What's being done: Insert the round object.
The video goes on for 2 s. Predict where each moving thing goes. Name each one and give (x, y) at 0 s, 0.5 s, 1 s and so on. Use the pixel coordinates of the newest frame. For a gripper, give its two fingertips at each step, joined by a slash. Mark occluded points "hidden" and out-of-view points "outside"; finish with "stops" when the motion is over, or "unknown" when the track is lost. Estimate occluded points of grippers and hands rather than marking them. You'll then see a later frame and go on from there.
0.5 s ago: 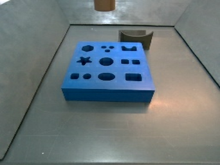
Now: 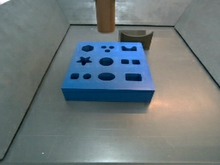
brown cylinder peg: (106, 14) (105, 27) (104, 42) (106, 47) (108, 55)
gripper: outside/(96, 0) (112, 23)/(97, 23) (110, 39)/(96, 39) (112, 43)/(98, 42) (115, 53)/(102, 52)

